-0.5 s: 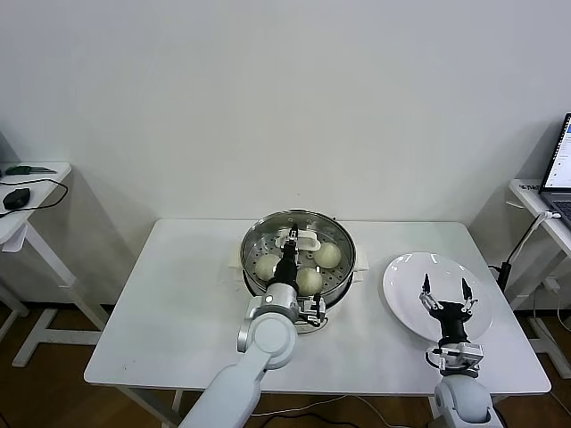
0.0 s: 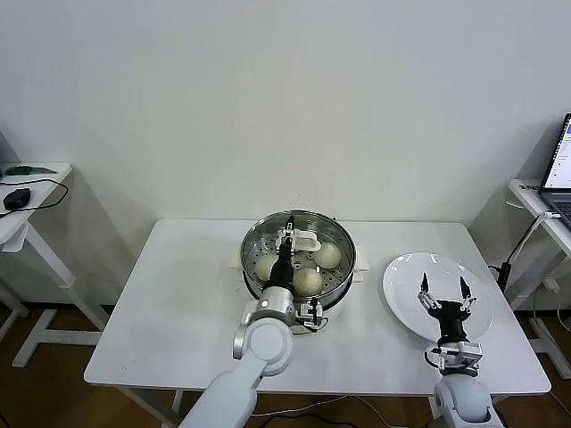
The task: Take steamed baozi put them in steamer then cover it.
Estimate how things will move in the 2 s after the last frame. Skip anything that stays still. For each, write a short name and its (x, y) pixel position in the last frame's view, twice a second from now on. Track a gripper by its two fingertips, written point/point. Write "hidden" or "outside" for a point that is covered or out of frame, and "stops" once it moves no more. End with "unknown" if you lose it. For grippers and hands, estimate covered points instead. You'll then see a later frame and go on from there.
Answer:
robot's left gripper: (293, 219)/(291, 237) (286, 222)/(288, 248) (232, 228)/(250, 253) (184, 259)/(220, 276) (177, 273)/(216, 286)
robot's right gripper: (465, 280)/(429, 276) (464, 272)/(428, 269) (468, 276)/(431, 273) (456, 281)/(420, 277) (453, 286)/(417, 282)

